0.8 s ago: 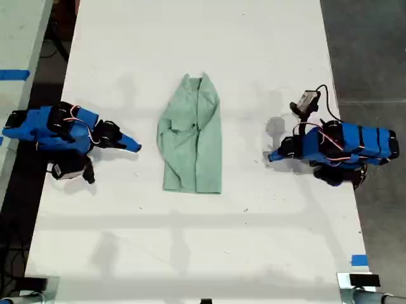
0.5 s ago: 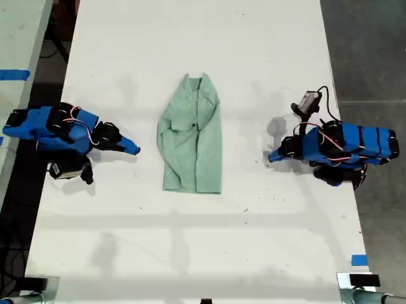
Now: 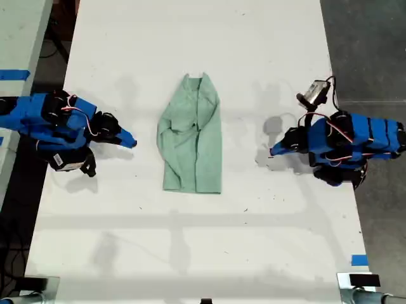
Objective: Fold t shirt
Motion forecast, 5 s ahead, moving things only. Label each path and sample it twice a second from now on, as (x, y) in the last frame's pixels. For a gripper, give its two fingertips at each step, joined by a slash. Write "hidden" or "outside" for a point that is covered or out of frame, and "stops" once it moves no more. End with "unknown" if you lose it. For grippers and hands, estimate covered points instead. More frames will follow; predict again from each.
green t-shirt: (192, 138) (192, 138) (192, 138) (192, 138) (191, 137) (189, 134) (186, 132) (181, 125) stops
robot's left gripper: (136, 147)/(136, 147) (174, 174)/(185, 177) (165, 184)/(177, 187) (166, 186)/(171, 187) (165, 184)/(166, 184) (170, 189)/(171, 189) (170, 142)/(171, 142) (164, 101)/(165, 100) (163, 73)/(177, 69) (110, 103)/(110, 103) (136, 161)/(136, 161)
robot's right gripper: (272, 153)/(273, 154) (232, 167)/(245, 166) (221, 175)/(234, 173) (218, 181)/(231, 178) (219, 185)/(226, 183) (214, 190)/(216, 190) (198, 146)/(199, 146) (215, 105)/(216, 105) (229, 97)/(247, 101) (271, 119)/(271, 119) (274, 161)/(274, 161)

